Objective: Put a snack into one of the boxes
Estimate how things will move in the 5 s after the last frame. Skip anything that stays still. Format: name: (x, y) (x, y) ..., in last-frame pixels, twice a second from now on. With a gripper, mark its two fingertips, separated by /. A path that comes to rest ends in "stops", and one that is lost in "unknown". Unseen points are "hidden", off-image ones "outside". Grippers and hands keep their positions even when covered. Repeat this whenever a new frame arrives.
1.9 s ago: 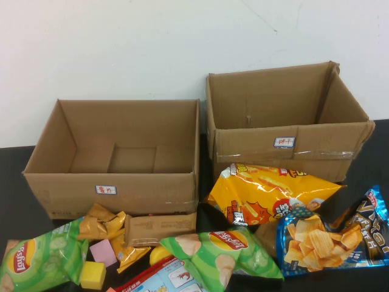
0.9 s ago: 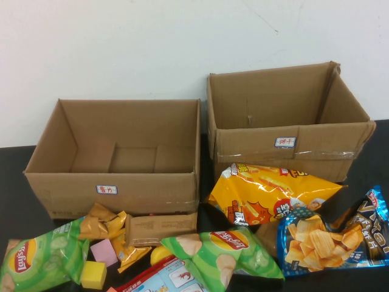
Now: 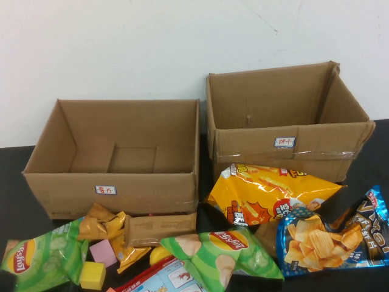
red and light blue snack bag: (165, 285) (165, 285) (165, 285) (165, 285) (165, 283) (168, 281) (171, 279) (170, 280) hidden hidden hidden
green Lay's chip bag: (222, 257) (222, 257) (222, 257) (222, 257) (223, 256) (226, 254) (230, 252) (230, 253) (224, 258) (220, 262) (217, 262)
robot's left gripper: outside (52, 267)/(52, 267) outside outside outside outside outside outside outside (174, 235)/(175, 235) outside

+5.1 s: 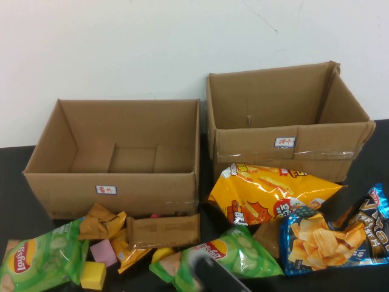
red and light blue snack bag: hidden hidden hidden hidden hidden hidden (96, 123) (118, 142) (140, 161) stops
robot's left gripper: outside outside outside outside (203, 290)/(205, 291) (97, 73)/(99, 74) (118, 57)/(120, 59) (126, 87)/(141, 99) (120, 45)/(123, 46) (70, 113)/(70, 113) outside

